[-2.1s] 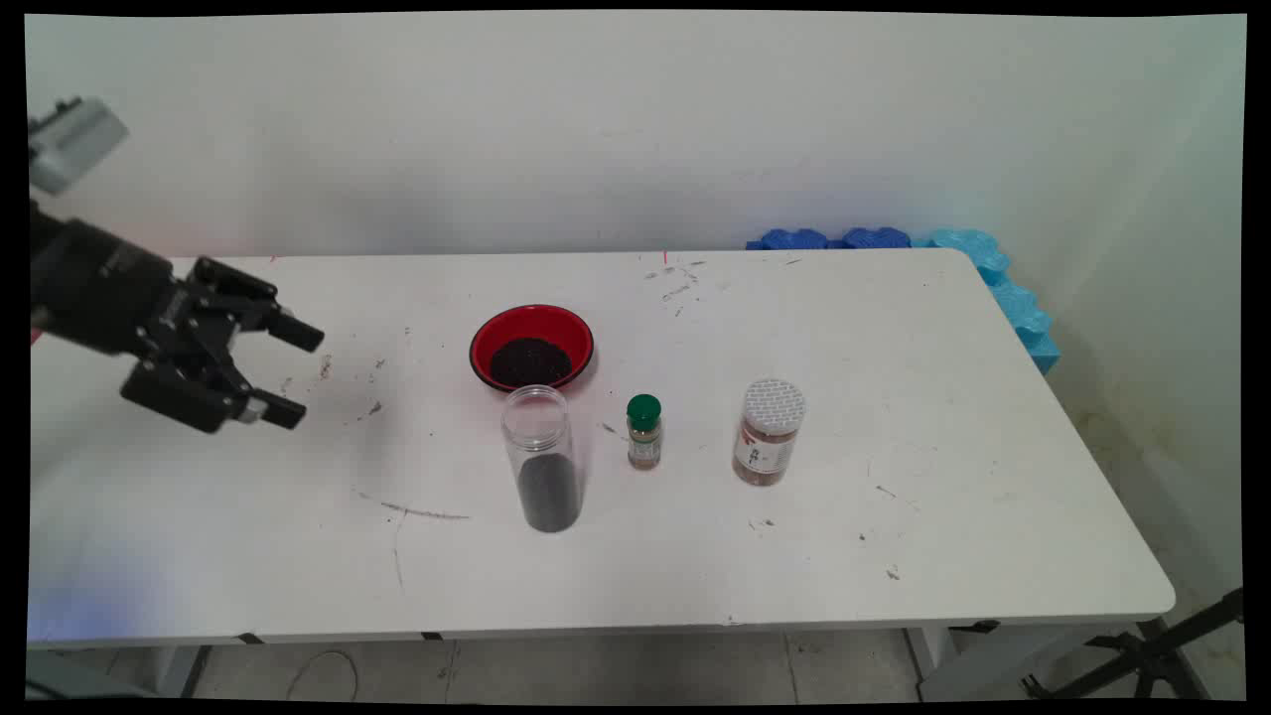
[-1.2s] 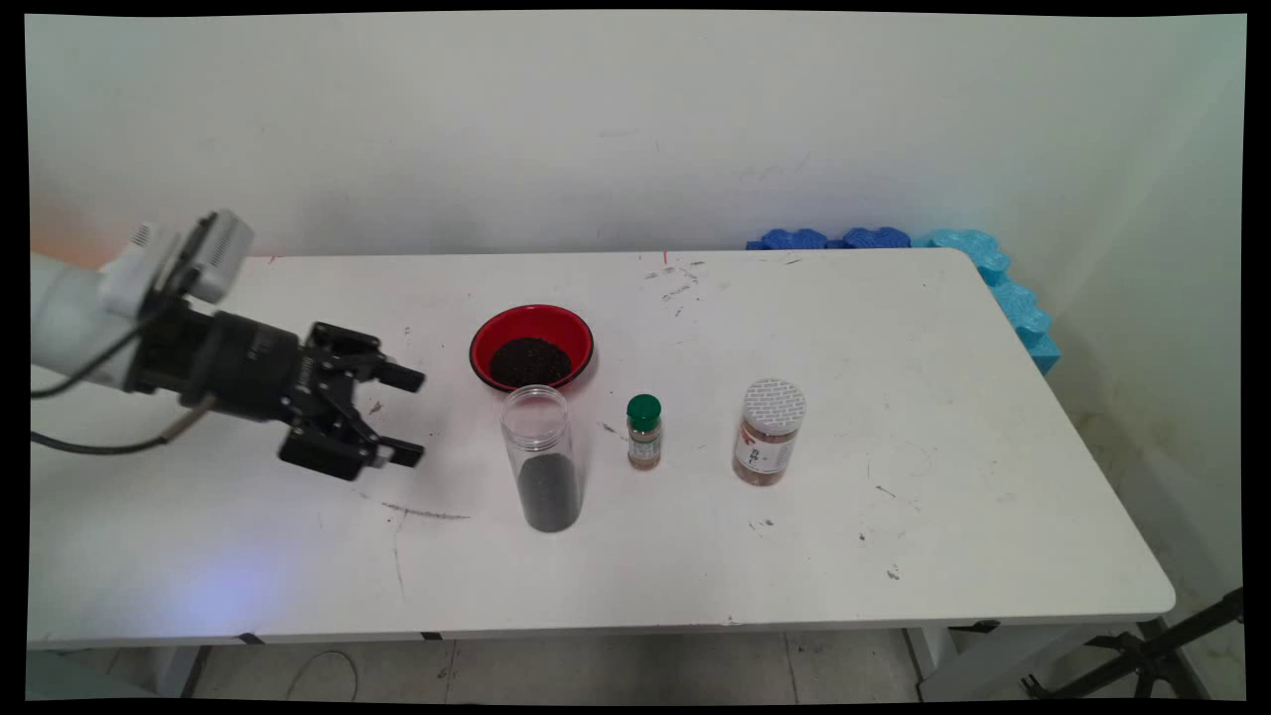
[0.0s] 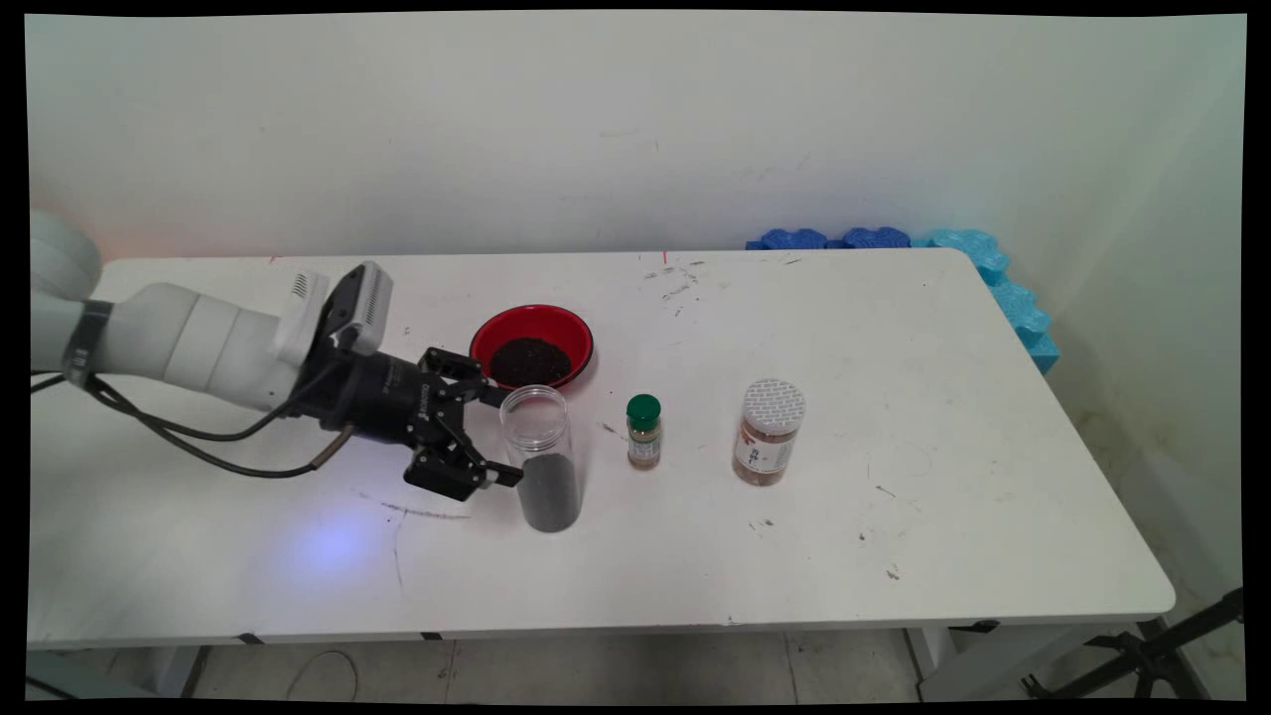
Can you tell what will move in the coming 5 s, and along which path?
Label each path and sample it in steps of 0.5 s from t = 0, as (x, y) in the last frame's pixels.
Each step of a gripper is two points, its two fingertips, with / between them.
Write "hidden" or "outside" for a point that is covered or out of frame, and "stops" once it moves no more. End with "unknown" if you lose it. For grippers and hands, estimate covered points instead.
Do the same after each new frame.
tall clear plastic jar: (540, 459) (543, 458) (546, 457) (549, 457) (544, 451) (522, 419) (505, 372) (497, 337) (501, 331) (505, 327) (520, 337)
black two-finger gripper: (516, 401)/(522, 479) (530, 401)/(536, 478) (542, 402)/(548, 476) (552, 409)/(557, 474) (552, 414)/(555, 464) (530, 383)/(534, 435) (511, 337)/(516, 387) (501, 304)/(512, 345) (506, 305)/(518, 325) (511, 307)/(525, 306) (516, 324)/(537, 305)

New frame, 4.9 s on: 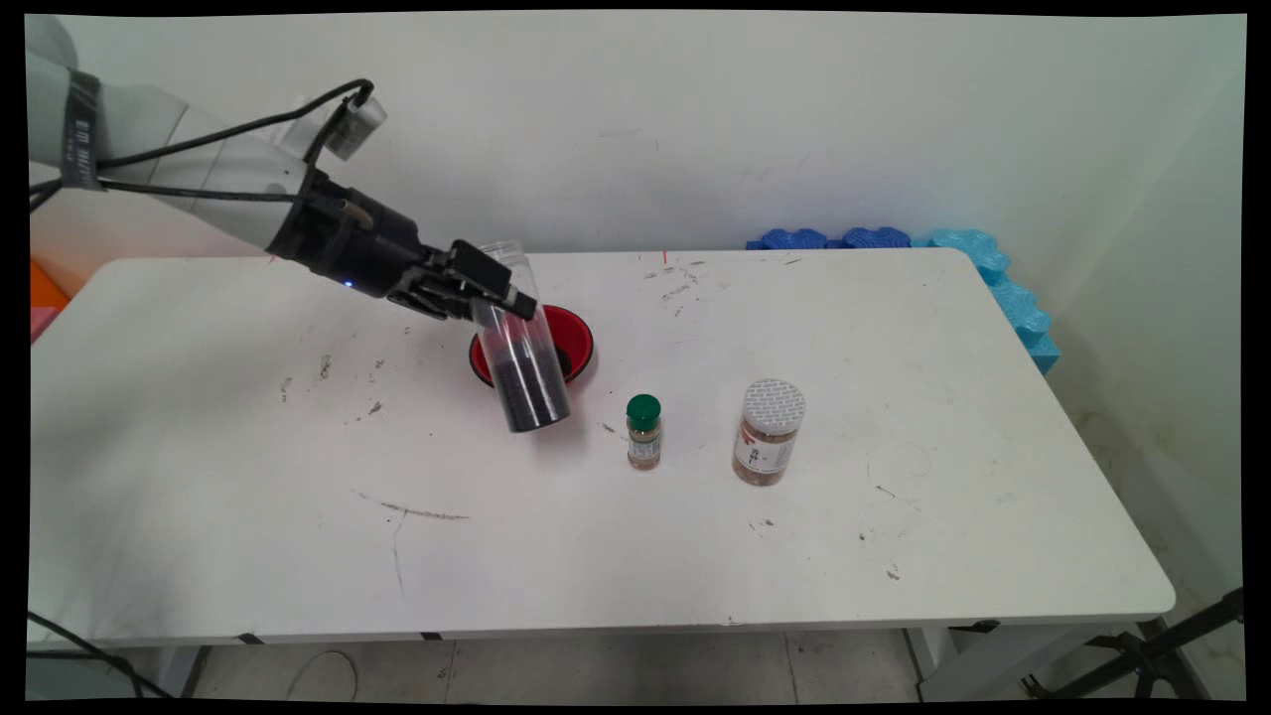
tall clear plastic jar: (516, 338) (543, 333) (560, 328) (575, 316) (590, 303) (604, 288) (616, 269) (620, 247) (619, 235) (617, 231) (612, 225)
black two-finger gripper: (514, 324)/(534, 308) (525, 323)/(555, 289) (532, 314)/(568, 270) (539, 314)/(578, 260) (556, 314)/(587, 254) (574, 310)/(595, 246) (589, 298)/(602, 232) (596, 281)/(601, 217) (598, 271)/(599, 212) stops

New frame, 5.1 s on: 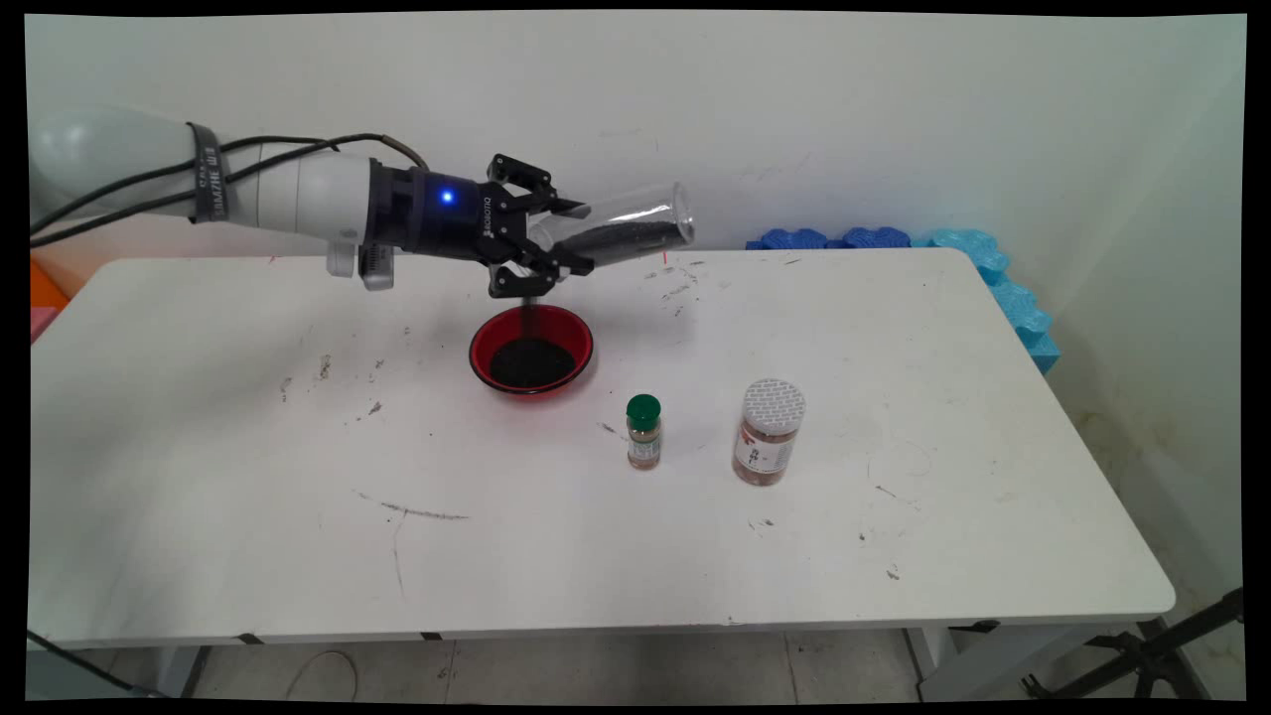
tall clear plastic jar: (612, 224) (608, 217) (604, 210) (604, 206) (604, 202) (605, 195) (605, 188) (605, 181) (602, 174) (598, 168) (595, 165)
black two-finger gripper: (594, 264)/(590, 209) (592, 258)/(586, 204) (590, 252)/(582, 199) (591, 247)/(582, 195) (592, 242)/(582, 192) (593, 237)/(582, 186) (593, 232)/(582, 181) (593, 227)/(581, 176) (590, 221)/(576, 170) (588, 214)/(573, 162) (585, 211)/(570, 159)

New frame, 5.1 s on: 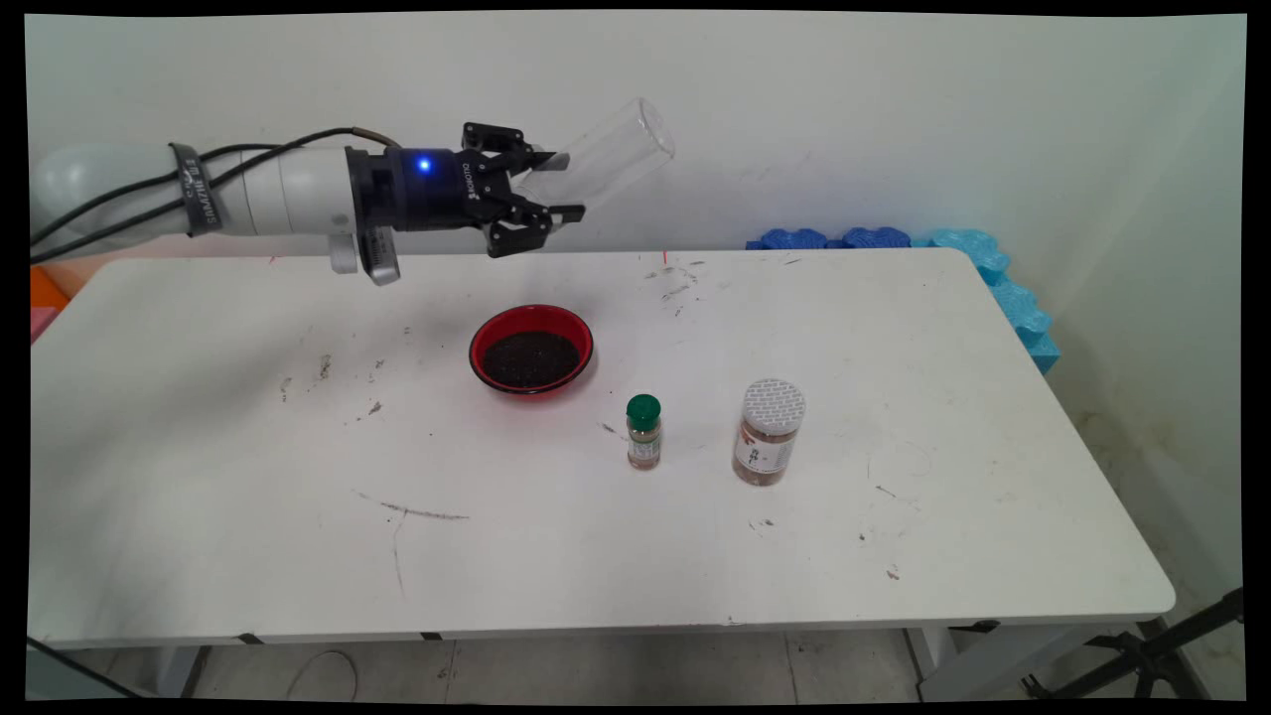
tall clear plastic jar: (594, 165) (581, 183) (571, 217) (561, 237) (547, 224) (533, 211) (518, 241) (502, 274) (489, 307) (490, 349) (506, 397)
black two-finger gripper: (584, 210)/(570, 159) (573, 224)/(562, 170) (554, 248)/(556, 182) (539, 257)/(552, 194) (526, 234)/(545, 186) (513, 212)/(539, 177) (506, 230)/(525, 222) (499, 250)/(511, 270) (493, 273)/(498, 318) (495, 313)/(497, 361) (508, 362)/(512, 409)

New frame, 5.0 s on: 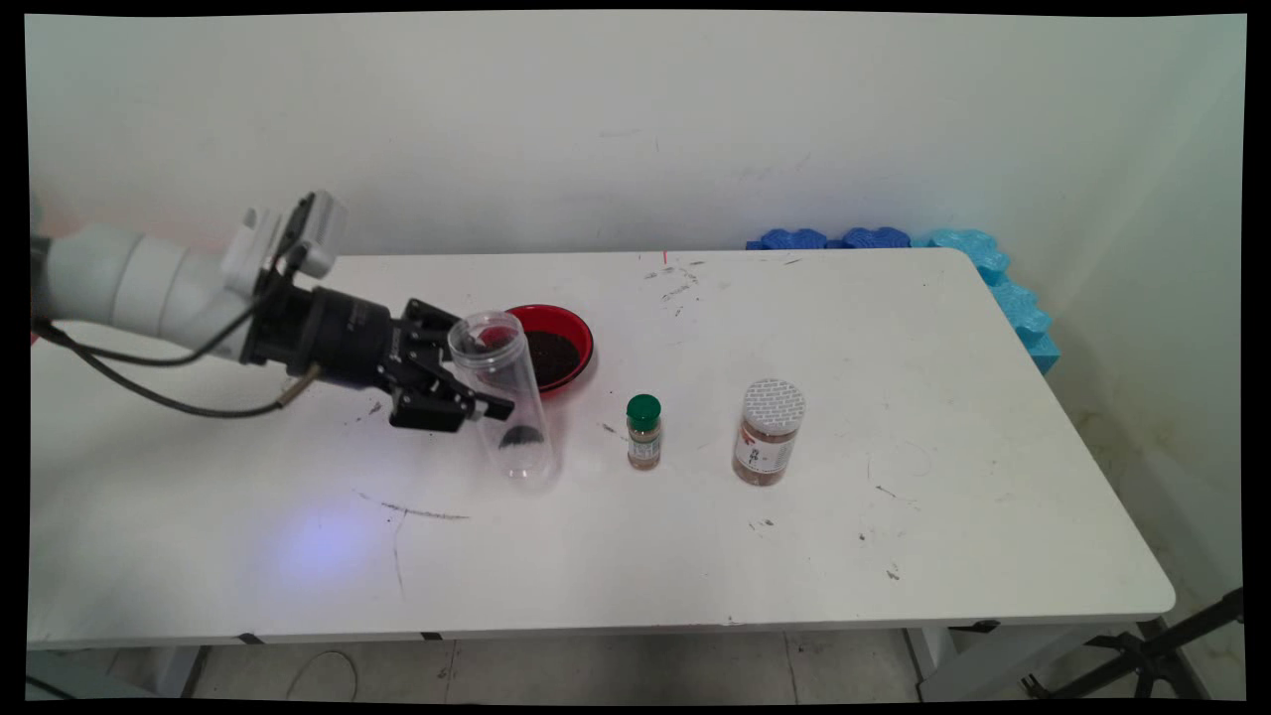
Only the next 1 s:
tall clear plastic jar: (506, 397) (523, 424) (533, 439)
black two-finger gripper: (508, 362)/(512, 409) (529, 388)/(533, 437) (541, 403)/(545, 453)

